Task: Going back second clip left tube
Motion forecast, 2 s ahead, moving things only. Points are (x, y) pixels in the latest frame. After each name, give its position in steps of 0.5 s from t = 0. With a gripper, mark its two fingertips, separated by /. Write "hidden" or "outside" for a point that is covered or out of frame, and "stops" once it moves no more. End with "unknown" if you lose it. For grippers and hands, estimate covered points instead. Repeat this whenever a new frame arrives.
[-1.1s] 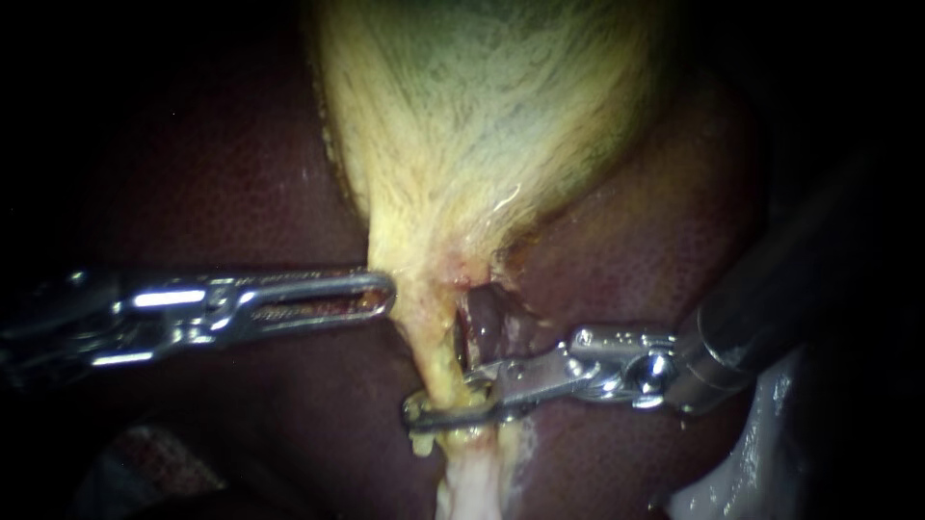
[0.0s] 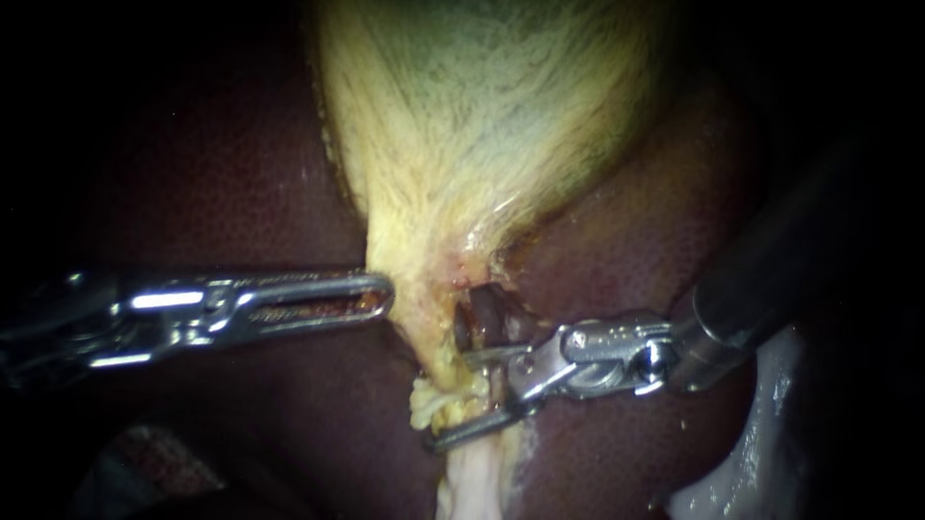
left gripper: (393, 290)/(392, 300) (391, 290)/(389, 300) (390, 290)/(389, 300) (400, 289)/(398, 300) (417, 288)/(415, 299)
right gripper: (432, 443)/(425, 367) (437, 437)/(427, 359) (493, 428)/(482, 347) (543, 411)/(530, 327) (578, 392)/(563, 304)

